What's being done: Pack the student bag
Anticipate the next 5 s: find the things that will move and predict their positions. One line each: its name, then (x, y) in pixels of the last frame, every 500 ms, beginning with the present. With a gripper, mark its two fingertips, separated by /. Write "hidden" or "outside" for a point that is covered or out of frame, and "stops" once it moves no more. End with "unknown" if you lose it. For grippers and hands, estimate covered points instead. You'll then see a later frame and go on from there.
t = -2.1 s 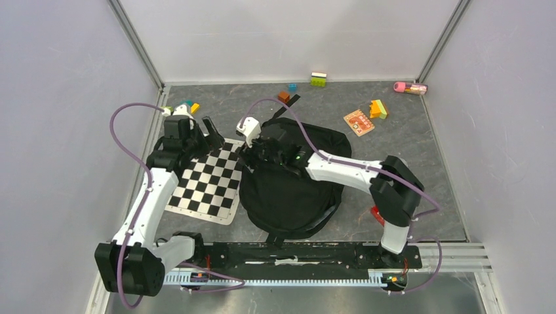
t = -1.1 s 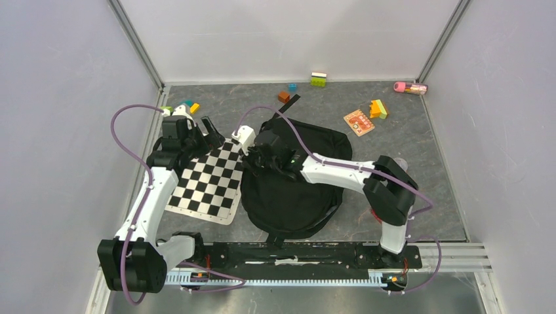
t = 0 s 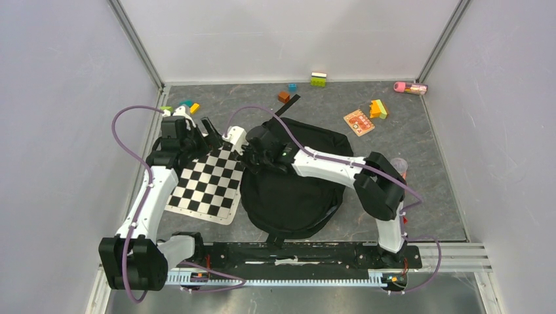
robot's left gripper: (204, 150)/(224, 140) (211, 149)/(230, 140) (238, 154)/(255, 150) (228, 157)/(247, 154) (230, 182)/(244, 180) (237, 190)/(250, 185) (229, 181)/(245, 177) (236, 181)/(254, 176) (251, 182)/(253, 181) (253, 167)/(253, 167) (252, 167)/(252, 167)
robot's right gripper: (242, 163)/(242, 163) (257, 186)/(257, 186) (262, 190)/(262, 190) (258, 181)/(258, 181) (255, 170)/(255, 170) (250, 153)/(250, 153) (248, 143)/(263, 131) (301, 176)/(317, 162) (313, 205)/(324, 190) (318, 208)/(329, 192) (315, 207)/(325, 189)

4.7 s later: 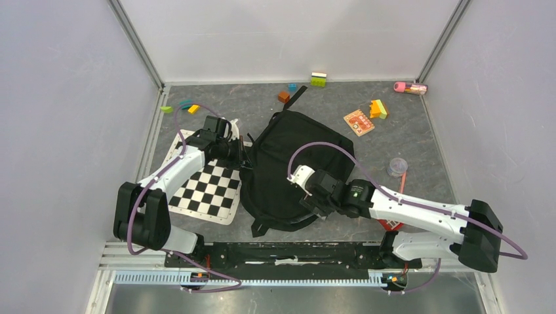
robot's left gripper: (252, 167)/(252, 167) (251, 167)/(251, 167) (251, 167)/(251, 167) (251, 167)/(251, 167) (251, 166)/(251, 166) (252, 165)/(252, 165) (232, 157)/(252, 156) (229, 175)/(247, 173) (239, 206)/(253, 199) (245, 216)/(262, 207) (247, 212)/(258, 206)
robot's right gripper: (317, 207)/(328, 191) (317, 205)/(325, 190) (323, 193)/(323, 193) (314, 207)/(314, 207) (286, 225)/(286, 225) (260, 223)/(260, 223) (249, 215)/(256, 207) (269, 183)/(292, 167) (299, 184)/(322, 171) (304, 186)/(327, 173) (307, 191)/(329, 178)

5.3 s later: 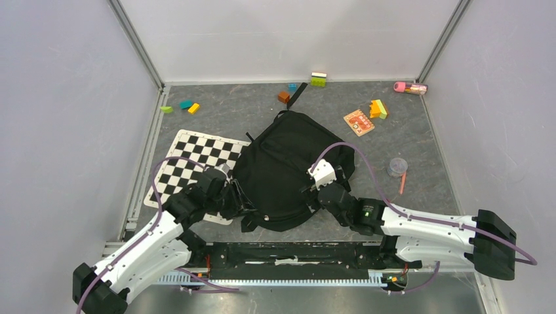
robot's left gripper: (248, 212)/(255, 208) (249, 210)/(256, 206) (240, 200)/(256, 196) (246, 208)/(261, 204) (255, 211)/(263, 208) (258, 210)/(258, 210) (256, 209)/(256, 209) (257, 208)/(257, 208) (257, 203)/(257, 203) (252, 191)/(252, 191) (260, 193)/(260, 193)
robot's right gripper: (308, 192)/(329, 179) (308, 192)/(329, 179) (309, 193)/(330, 180) (309, 193)/(330, 181) (309, 194)/(331, 181) (309, 194)/(331, 182) (315, 192)/(339, 184) (306, 200)/(324, 195) (315, 197)/(315, 197) (326, 178)/(326, 178) (313, 178)/(333, 164)

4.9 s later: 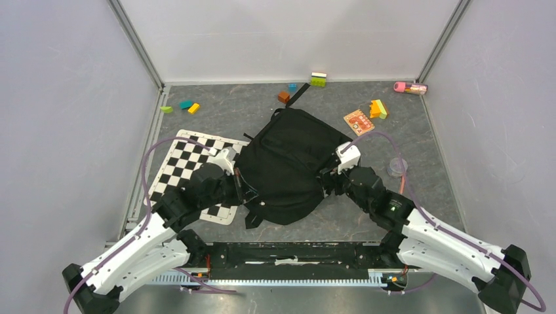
robot's left gripper: (258, 192)/(258, 192) (266, 191)/(266, 191) (263, 190)/(263, 190) (256, 186)/(256, 186) (259, 188)/(259, 188) (260, 188)/(260, 188) (259, 186)/(259, 186) (254, 181)/(254, 181) (243, 157)/(243, 157) (237, 180)/(251, 177) (235, 190)/(249, 182)
robot's right gripper: (317, 177)/(336, 167) (280, 212)/(287, 185) (274, 210)/(274, 209) (289, 210)/(289, 210) (276, 214)/(280, 198) (269, 207)/(269, 207) (284, 213)/(284, 213) (291, 210)/(291, 210) (300, 218)/(300, 218) (286, 227)/(298, 203) (257, 208)/(271, 186)

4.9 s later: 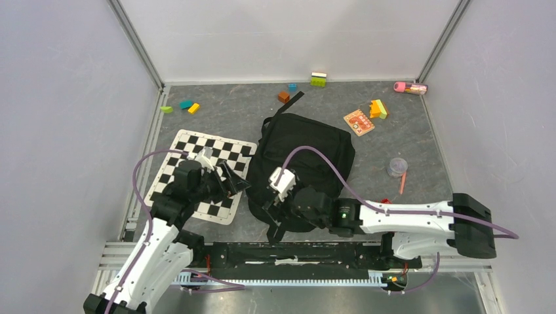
robot's left gripper: (236, 191)/(249, 184) (226, 190)/(242, 181) (228, 193)/(245, 183) (233, 195)/(254, 187) (242, 198)/(261, 195) (238, 200)/(258, 195) (235, 195)/(256, 188) (239, 204)/(256, 200) (237, 208)/(253, 205) (232, 198)/(251, 193) (243, 186)/(261, 185)
robot's right gripper: (263, 207)/(278, 186) (258, 200)/(266, 188) (280, 182)/(280, 182) (276, 184)/(276, 184) (275, 185)/(275, 185) (272, 188)/(272, 188) (272, 189)/(272, 189) (272, 189)/(272, 189) (269, 193)/(269, 193) (254, 206)/(262, 193) (272, 200)/(288, 182)

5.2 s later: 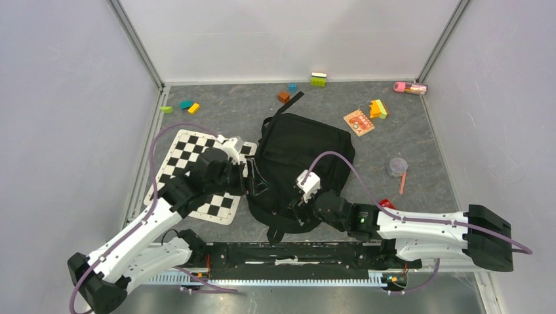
robot's left gripper: (252, 185)/(269, 186) (270, 200)/(286, 205) (270, 205)/(283, 209) (275, 212)/(275, 212) (267, 201)/(267, 201) (265, 199)/(265, 199) (260, 193)/(260, 193) (250, 176)/(250, 176) (257, 171)/(257, 171) stops
robot's right gripper: (288, 207)/(301, 193) (289, 219)/(299, 202) (286, 227)/(294, 212) (287, 228)/(294, 213) (284, 222)/(294, 202) (270, 228)/(276, 207) (282, 214)/(282, 214) (289, 213)/(289, 213) (283, 221)/(293, 200) (261, 199)/(267, 187) (267, 198)/(267, 198)

